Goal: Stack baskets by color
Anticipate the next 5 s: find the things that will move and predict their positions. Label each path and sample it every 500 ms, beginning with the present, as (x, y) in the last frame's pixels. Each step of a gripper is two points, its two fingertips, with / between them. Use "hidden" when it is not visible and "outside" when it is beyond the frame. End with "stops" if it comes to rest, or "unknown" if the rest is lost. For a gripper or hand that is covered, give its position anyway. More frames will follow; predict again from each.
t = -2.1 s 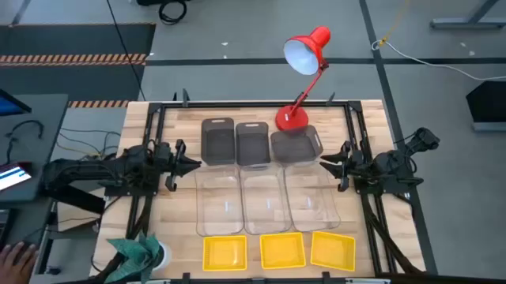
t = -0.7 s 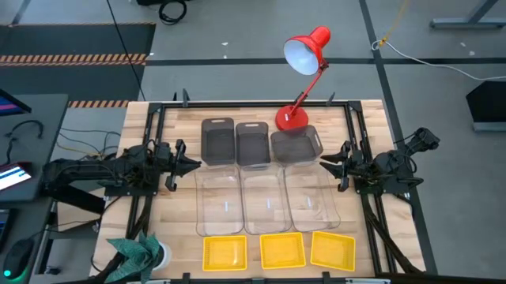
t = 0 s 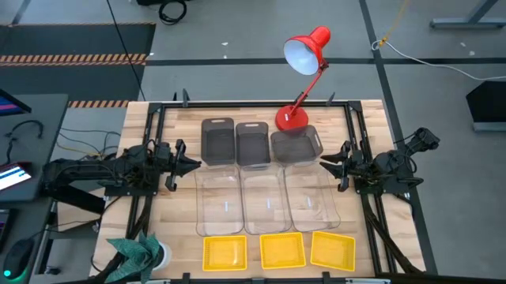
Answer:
robot's right gripper: (320, 162)/(320, 157) (320, 162)/(320, 156) (322, 157)/(323, 152) (326, 165)/(324, 159) (322, 168)/(321, 162) (311, 175)/(311, 169) (303, 156)/(305, 151) (305, 140)/(309, 136) (298, 138)/(305, 132) (279, 144)/(285, 138) (271, 148)/(278, 141)

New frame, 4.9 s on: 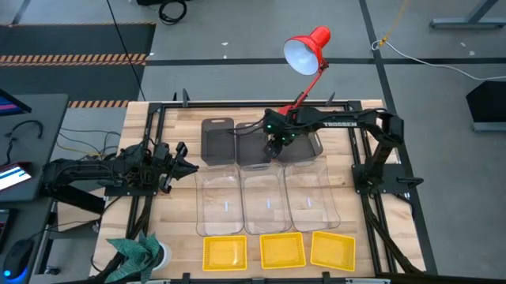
gray plastic basket: (296, 145) (296, 145) (301, 144) (306, 142) (312, 138) (314, 132) (314, 129) (295, 126) (275, 125) (253, 129) (252, 133)
robot's right gripper: (272, 148)/(278, 141) (271, 150)/(277, 143) (274, 151)/(279, 146) (282, 148)/(282, 147) (290, 147)/(290, 147) (296, 141)/(296, 141) (301, 142)/(301, 142) (287, 139)/(287, 138) (257, 146)/(257, 146) (247, 155)/(247, 155) (249, 159)/(249, 159)

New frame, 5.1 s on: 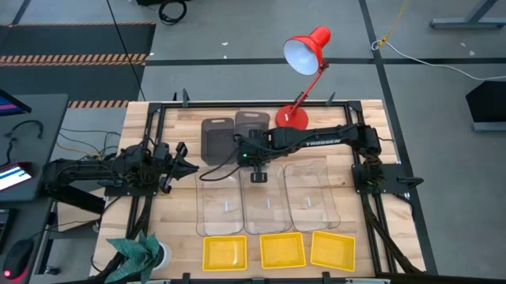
robot's right gripper: (249, 160)/(249, 159) (250, 160)/(250, 159) (249, 160)/(249, 160) (252, 161)/(252, 161) (252, 162)/(252, 160) (250, 165)/(250, 161) (238, 160)/(238, 155) (220, 159)/(220, 154) (211, 148)/(212, 143) (218, 150)/(219, 146) (220, 156)/(221, 152)

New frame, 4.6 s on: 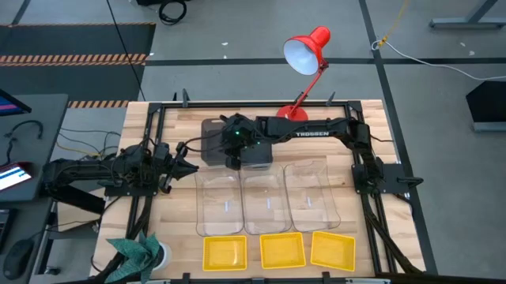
robot's right gripper: (220, 153)/(220, 148) (218, 152)/(219, 148) (217, 157)/(218, 153) (214, 154)/(214, 149) (223, 162)/(224, 157) (226, 165)/(226, 159) (226, 164)/(227, 157) (225, 152)/(225, 145) (223, 147)/(223, 140) (231, 146)/(230, 138) (250, 146)/(250, 138)

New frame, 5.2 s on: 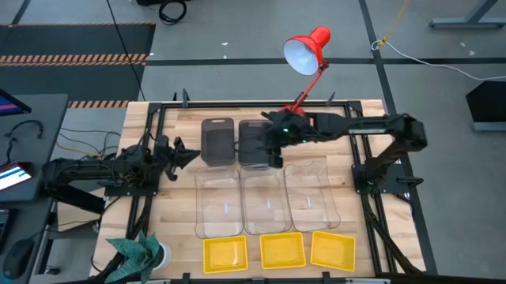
gray plastic basket: (218, 142) (218, 142) (218, 142) (218, 142) (218, 142) (217, 145) (221, 138) (229, 124) (244, 121) (257, 131) (254, 137)
robot's left gripper: (200, 152)/(199, 153) (214, 148)/(215, 149) (214, 145)/(217, 148) (204, 137)/(209, 140) (198, 137)/(208, 142) (202, 143)/(206, 145) (203, 143)/(203, 143) (204, 114)/(204, 114) (231, 121)/(231, 121) (244, 132)/(244, 132) (240, 138)/(241, 138)
robot's right gripper: (256, 148)/(257, 140) (268, 146)/(268, 137) (271, 148)/(272, 140) (276, 160)/(276, 152) (277, 160)/(277, 152) (278, 162)/(278, 154) (279, 162)/(279, 155) (282, 159)/(282, 151) (291, 145)/(293, 137) stops

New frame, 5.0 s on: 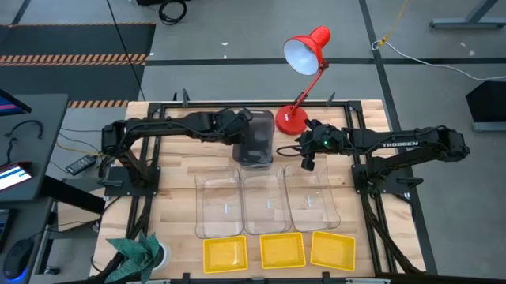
robot's left gripper: (240, 138)/(241, 138) (237, 139)/(239, 139) (238, 133)/(244, 135) (246, 148)/(247, 155) (237, 191)/(237, 196) (228, 210)/(228, 216) (244, 217)/(244, 223) (266, 226)/(266, 233) (274, 229)/(274, 241) (272, 228)/(272, 237) (269, 233)/(269, 234)
robot's right gripper: (292, 148)/(294, 141) (293, 149)/(295, 142) (293, 150)/(295, 143) (299, 142)/(301, 135) (296, 163)/(295, 155) (293, 167)/(292, 159) (292, 171)/(291, 163) (296, 166)/(296, 158) (302, 163)/(303, 154) (303, 169)/(304, 161) (303, 171)/(304, 163)

